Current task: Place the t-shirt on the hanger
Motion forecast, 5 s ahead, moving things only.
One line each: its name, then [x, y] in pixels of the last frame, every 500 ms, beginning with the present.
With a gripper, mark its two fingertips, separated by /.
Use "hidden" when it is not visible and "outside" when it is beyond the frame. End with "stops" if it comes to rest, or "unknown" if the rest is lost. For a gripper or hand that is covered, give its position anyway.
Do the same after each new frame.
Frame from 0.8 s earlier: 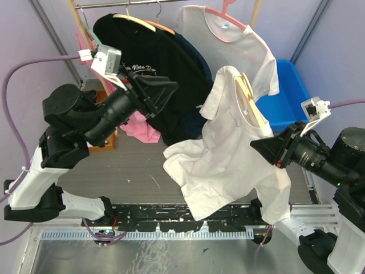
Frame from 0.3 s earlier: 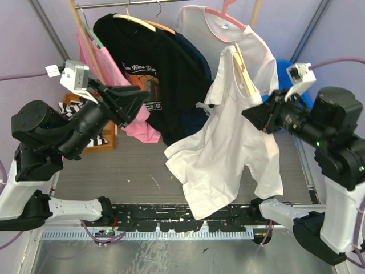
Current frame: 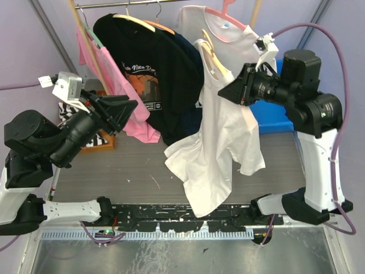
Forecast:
white t-shirt: [217, 134] [211, 128] [212, 117] [212, 104] [213, 95] [214, 89] [214, 87] [212, 84] [211, 83] [209, 83] [208, 82]
wooden hanger: [214, 56] [203, 62] [214, 40] [212, 26] [211, 18] [211, 13] [209, 13] [206, 10] [205, 9] [200, 9] [197, 9]
robot's left gripper: [130, 97]/[137, 100] [126, 104]/[134, 108] [118, 111]/[126, 115] [107, 113]/[115, 116] [109, 111]/[117, 114] [115, 109]/[124, 112] [115, 108]/[124, 111] [112, 108]/[121, 111] [113, 108]/[121, 111] [116, 108]/[124, 111] [110, 108]/[118, 111]
robot's right gripper: [219, 93]/[222, 92] [216, 104]/[217, 103] [221, 82]/[224, 81] [214, 65]/[217, 64] [211, 49]/[214, 49] [213, 43]/[215, 43] [210, 45]/[212, 45] [207, 43]/[209, 43] [206, 43]/[208, 43] [199, 43]/[201, 43] [193, 44]/[195, 45]

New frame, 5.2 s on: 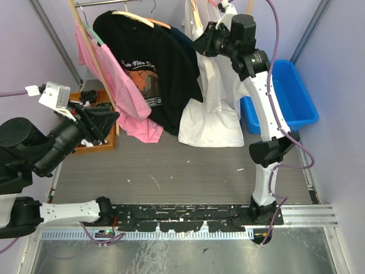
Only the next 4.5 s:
wooden hanger: [196, 9] [196, 9] [196, 9] [195, 8] [195, 9] [200, 13] [199, 19] stops
robot's left gripper: [111, 109]/[119, 112] [113, 108]/[121, 111] [117, 109]/[123, 111] [121, 110]/[128, 112] [118, 110]/[124, 113] [115, 116]/[121, 118] [119, 121]/[127, 124] [134, 123]/[151, 129] [130, 125]/[150, 126] [121, 133]/[140, 131]
robot's right gripper: [193, 45]/[195, 45] [194, 45]/[197, 45] [196, 45]/[199, 44] [200, 43]/[204, 42] [200, 44]/[205, 42] [204, 47]/[221, 42] [224, 49]/[252, 45] [230, 104]/[254, 103] [233, 121]/[256, 123] [239, 128]/[262, 131]

